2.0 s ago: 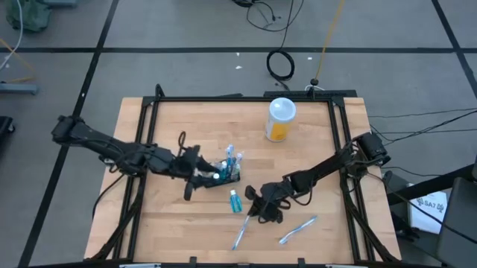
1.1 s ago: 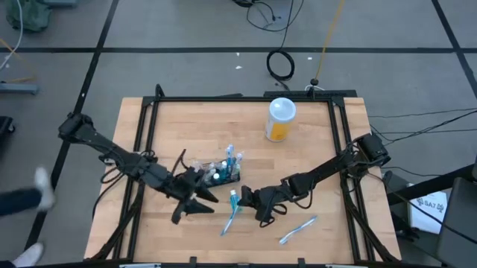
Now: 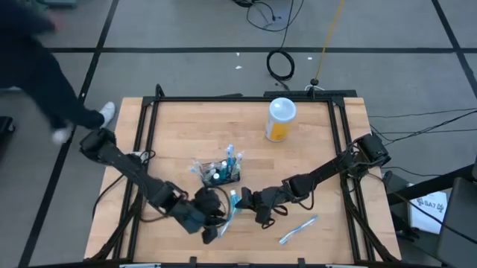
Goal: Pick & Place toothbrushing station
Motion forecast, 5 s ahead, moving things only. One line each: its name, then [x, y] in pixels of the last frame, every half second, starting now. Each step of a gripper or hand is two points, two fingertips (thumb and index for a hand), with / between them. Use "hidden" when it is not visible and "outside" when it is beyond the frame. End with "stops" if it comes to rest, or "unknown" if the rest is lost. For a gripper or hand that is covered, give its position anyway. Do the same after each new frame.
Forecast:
wrapped blue toothbrush: [230, 220] [229, 226] [228, 227] [226, 226] [222, 224] [214, 223] [207, 223] [207, 207] [209, 188] [223, 188] [237, 193]
passerby's hand: [59, 22]/[60, 28] outside outside outside outside outside [133, 20]/[130, 26] [93, 29]/[89, 35] [42, 40]/[38, 47] [23, 43]/[21, 50] [22, 51]/[20, 58]
robot's left gripper: [225, 214]/[227, 220] [229, 211]/[232, 216] [235, 209]/[237, 214] [236, 210]/[237, 212] [236, 211]/[237, 211] [231, 211]/[231, 211] [226, 210]/[226, 211] [217, 197]/[218, 198] [217, 174]/[218, 175] [224, 186]/[225, 187] [245, 186]/[245, 187]
robot's right gripper: [236, 207]/[235, 207] [237, 211]/[236, 211] [235, 212]/[234, 211] [235, 212]/[234, 211] [235, 212]/[233, 211] [234, 213]/[231, 210] [233, 203]/[231, 200] [237, 186]/[236, 182] [234, 185]/[235, 180] [226, 200]/[225, 191] [225, 197]/[224, 189]

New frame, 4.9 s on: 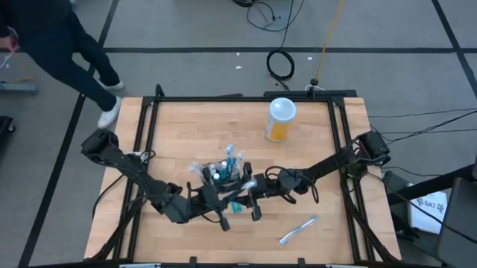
wrapped blue toothbrush: [238, 193] [232, 193] [228, 192] [226, 192] [226, 193] [225, 194] [220, 194] [200, 184] [194, 158] [199, 162] [204, 166]
passerby's hand: [16, 44]/[14, 51] [39, 81]/[38, 88] [46, 125]/[42, 132] [35, 140]/[30, 147] outside outside outside outside outside outside outside
robot's left gripper: [243, 186]/[243, 187] [236, 187]/[236, 188] [232, 185]/[234, 188] [230, 185]/[233, 191] [227, 179]/[235, 192] [230, 184]/[232, 187] [227, 184]/[227, 185] [203, 180]/[204, 181] [199, 152]/[199, 152] [210, 170]/[210, 171] [208, 170]/[208, 170]
robot's right gripper: [225, 197]/[224, 189] [225, 195]/[224, 191] [225, 194]/[225, 193] [224, 192]/[224, 192] [224, 191]/[224, 191] [224, 191]/[224, 191] [224, 192]/[223, 190] [234, 188]/[234, 181] [239, 192]/[238, 185] stops

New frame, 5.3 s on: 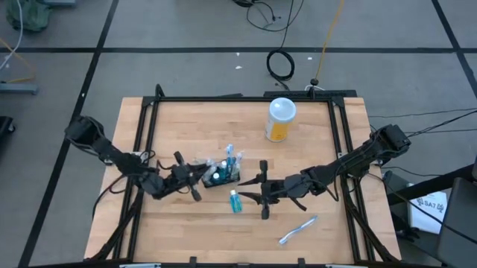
robot's left gripper: [210, 165]/[210, 166] [210, 167]/[211, 167] [209, 168]/[210, 169] [210, 170]/[211, 172] [208, 168]/[211, 175] [203, 157]/[207, 164] [200, 158]/[204, 166] [200, 162]/[204, 171] [209, 158]/[212, 167] [215, 160]/[217, 169] [217, 172]/[217, 182]
robot's right gripper: [238, 192]/[238, 185] [238, 192]/[238, 185] [238, 192]/[238, 185] [238, 192]/[238, 185] [238, 192]/[238, 185] [239, 192]/[239, 185] [238, 189]/[238, 182] [238, 178]/[239, 172] [237, 197]/[235, 190] [224, 216]/[223, 209] [238, 219]/[238, 211]

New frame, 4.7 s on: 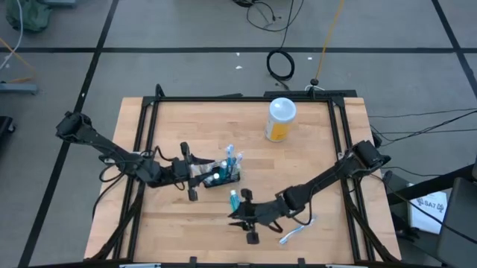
small teal mouthwash bottle: [236, 202] [236, 202] [235, 202] [237, 202] [252, 201] [258, 200] [258, 199] [248, 201] [241, 210] [240, 215] [239, 215]
robot's left gripper: [215, 161]/[217, 170] [218, 178]/[217, 188] [218, 179]/[216, 189] [218, 182]/[216, 192] [218, 182]/[216, 192] [215, 196]/[211, 205] [210, 211]/[205, 220] [217, 219]/[213, 228] [227, 204]/[226, 213] [229, 211]/[227, 221] [232, 213]/[230, 222]
robot's right gripper: [229, 224]/[228, 217] [236, 207]/[239, 197] [233, 203]/[237, 193] [235, 206]/[238, 195] [254, 206]/[255, 194] [257, 205]/[258, 193] [261, 205]/[263, 196] [252, 208]/[252, 199] [239, 214]/[238, 205] [241, 222]/[239, 213] [240, 221]/[237, 213]

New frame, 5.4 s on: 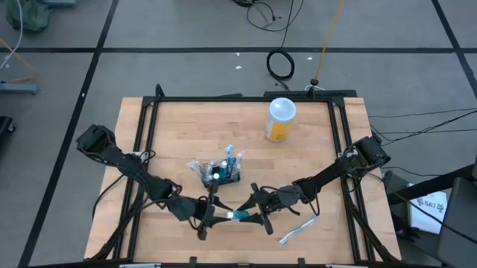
small teal mouthwash bottle: [238, 215] [238, 215] [238, 214] [231, 216] [229, 188] [218, 161] [209, 158] [212, 158] [217, 159] [221, 162] [221, 164]
robot's left gripper: [233, 211]/[231, 220] [233, 213]/[231, 218] [232, 213]/[231, 218] [228, 215]/[226, 221] [225, 188]/[224, 194] [223, 160]/[222, 166] [207, 153]/[207, 159] [212, 153]/[211, 158] [215, 159]/[214, 163] stops

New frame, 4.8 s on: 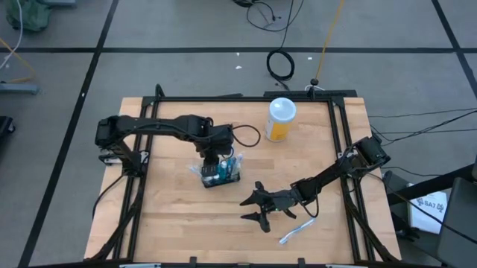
wrapped blue toothbrush: [298, 229] [298, 229] [298, 229] [298, 229] [298, 229] [298, 229] [298, 229] [298, 229] [298, 229] [296, 229] [288, 226]
robot's left gripper: [216, 160]/[216, 164] [216, 159]/[217, 163] [215, 160]/[217, 164] [214, 160]/[216, 164] [213, 159]/[217, 165] [214, 164]/[217, 170] [205, 149]/[208, 157] [199, 136]/[202, 144] [189, 121]/[194, 130] [194, 112]/[200, 120] [194, 112]/[200, 120]
robot's right gripper: [240, 216]/[240, 205] [240, 217]/[240, 206] [240, 216]/[240, 206] [240, 216]/[240, 206] [241, 216]/[240, 206] [240, 215]/[239, 204] [242, 213]/[242, 202] [272, 221]/[268, 210] [291, 239]/[286, 228] [290, 237]/[285, 228] [272, 226]/[272, 225]

